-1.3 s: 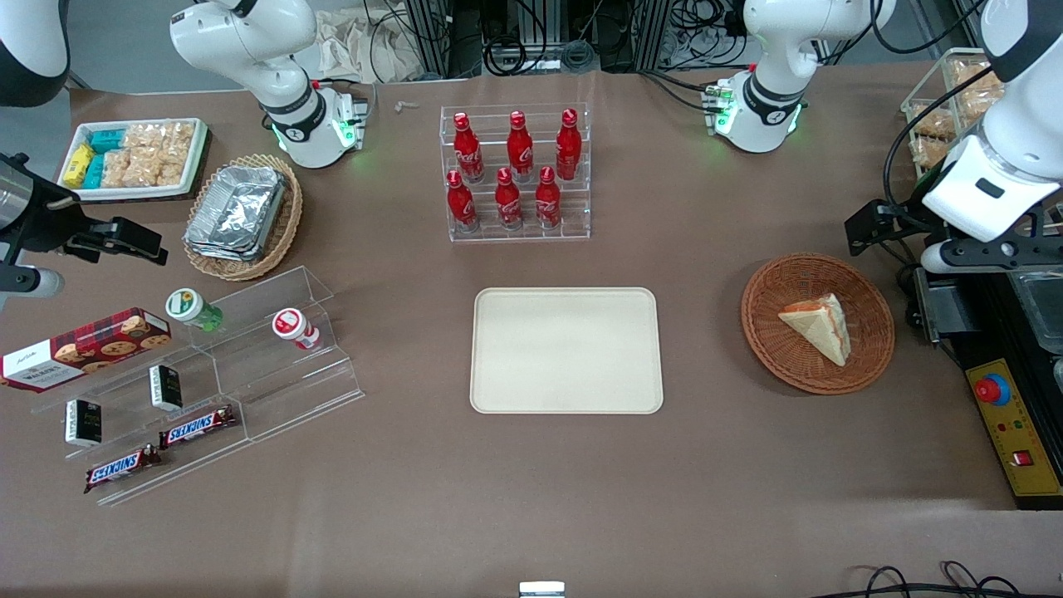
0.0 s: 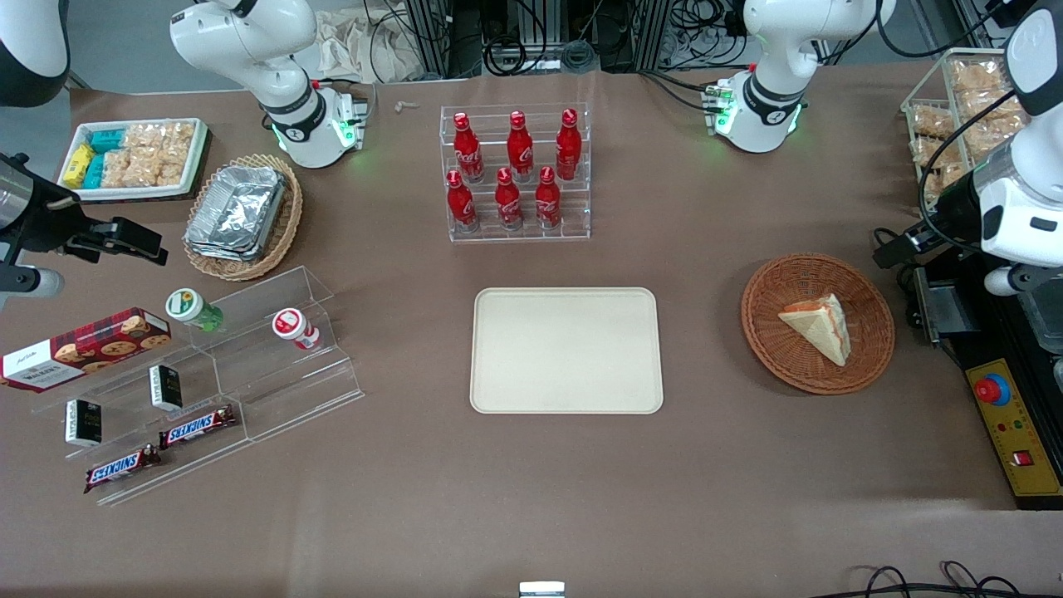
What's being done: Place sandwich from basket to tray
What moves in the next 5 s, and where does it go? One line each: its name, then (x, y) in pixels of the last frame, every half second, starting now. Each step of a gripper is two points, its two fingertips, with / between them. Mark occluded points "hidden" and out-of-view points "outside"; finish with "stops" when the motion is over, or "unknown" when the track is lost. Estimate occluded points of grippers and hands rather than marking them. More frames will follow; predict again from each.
triangular sandwich: (819, 327) (819, 327) (819, 327) (819, 327) (819, 327) (819, 327) (829, 328) (819, 314) (770, 303) (700, 309) (650, 338)
gripper: (881, 264)/(933, 235) (867, 273)/(901, 236) (840, 291)/(867, 253) (836, 307)/(861, 270) (819, 320)/(844, 285) (813, 326)/(834, 295) (821, 330)/(830, 316) (812, 296)/(820, 289) (772, 280)/(783, 276) (693, 279)/(705, 278) (647, 311)/(658, 310)

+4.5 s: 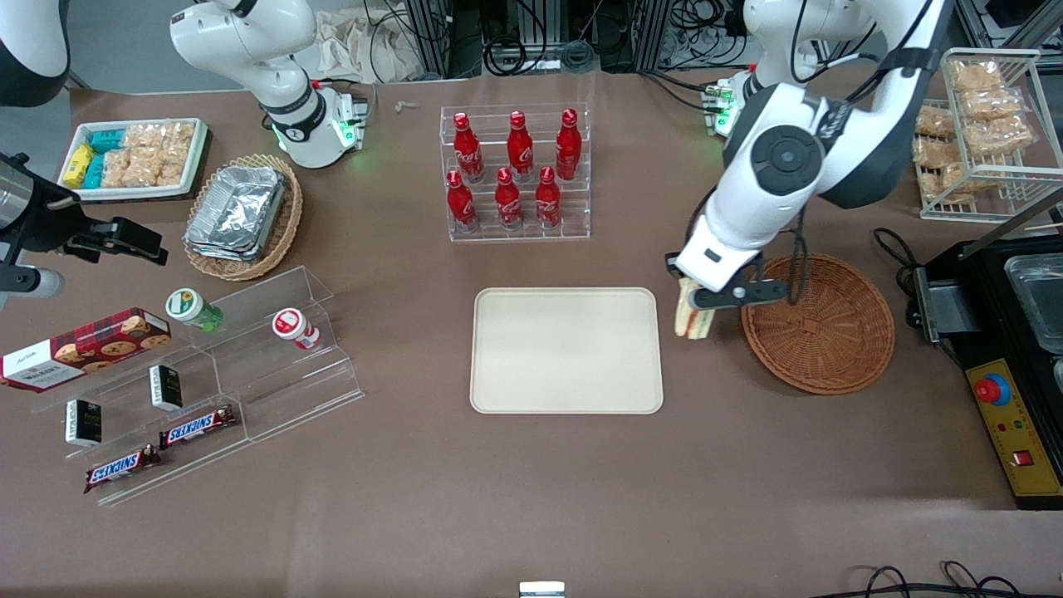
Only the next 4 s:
triangular sandwich: (694, 309) (649, 339) (638, 347) (628, 354) stops
gripper: (688, 280)/(700, 279) (645, 313)/(655, 313) (628, 332)/(638, 331) (625, 341)/(635, 341) (615, 346)/(647, 343) (626, 335)/(674, 327) (704, 304)/(761, 294) (807, 279)/(869, 271) (872, 262)/(934, 252)

